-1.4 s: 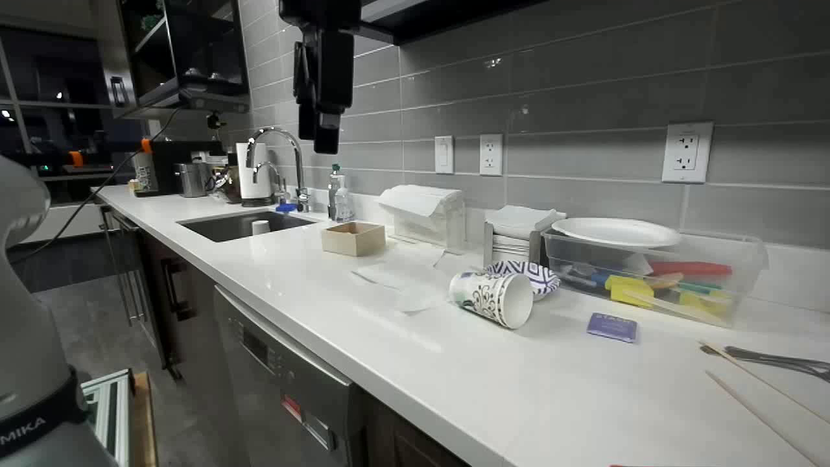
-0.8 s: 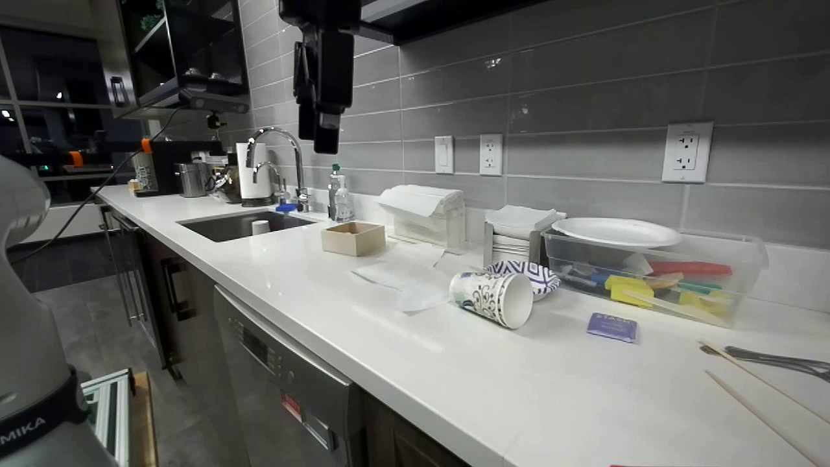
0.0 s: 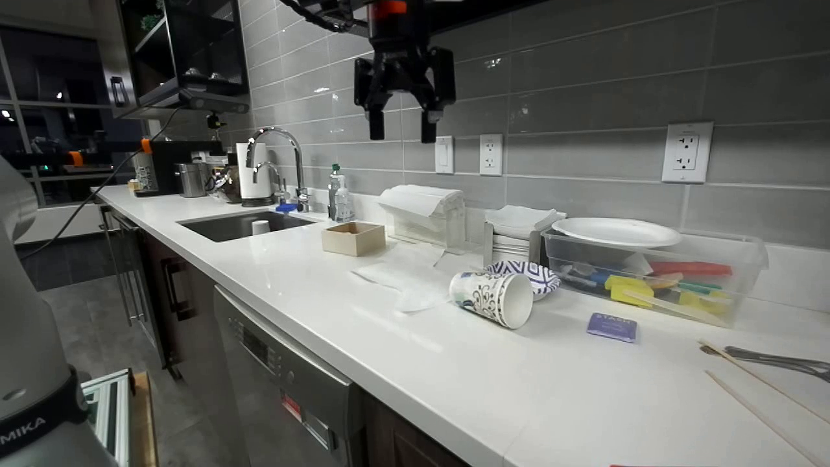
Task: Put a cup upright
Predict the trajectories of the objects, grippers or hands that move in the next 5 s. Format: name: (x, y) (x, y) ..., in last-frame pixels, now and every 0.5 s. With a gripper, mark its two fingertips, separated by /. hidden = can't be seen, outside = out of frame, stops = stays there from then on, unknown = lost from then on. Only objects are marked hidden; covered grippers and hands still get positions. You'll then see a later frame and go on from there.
patterned paper cup: (495, 300) (495, 300) (495, 300) (495, 300) (495, 300) (495, 300) (495, 300) (495, 300) (494, 300) (504, 296) (544, 309)
patterned paper cup: (489, 297) (489, 297) (489, 297) (489, 297) (489, 297) (489, 297) (489, 297) (489, 297) (488, 298) (495, 296) (537, 308)
gripper: (426, 144)/(378, 141) (485, 163)/(432, 155) (532, 205)/(479, 181) (535, 247)/(488, 213) (538, 254)/(491, 220) (530, 282)/(487, 245) (532, 290)/(506, 265) (532, 291)/(513, 272) (517, 284)/(513, 279) (520, 275)/(519, 274) (570, 289)/(568, 288)

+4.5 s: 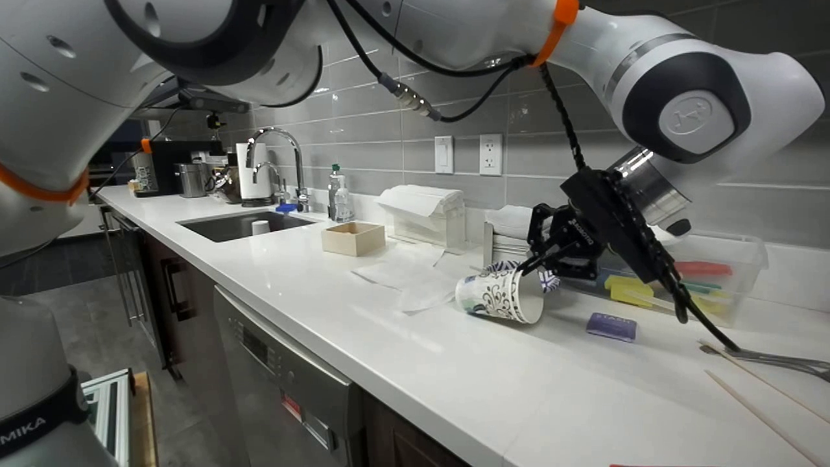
patterned paper cup: (504, 296) (547, 310) (597, 317) (646, 324) (720, 306) (640, 308) (654, 294) (596, 290) (539, 285) (493, 282) (493, 284)
patterned paper cup: (495, 296) (540, 309) (591, 315) (594, 318) (599, 318) stops
gripper: (521, 275)/(520, 273) (574, 292)/(573, 291) (637, 301)/(635, 300) (689, 305)/(686, 304) (705, 264)/(702, 265) (622, 264)/(619, 265) (627, 247)/(624, 249) (584, 232)/(582, 234) (495, 239)/(494, 241) (469, 254)/(468, 256) (462, 237)/(443, 259)

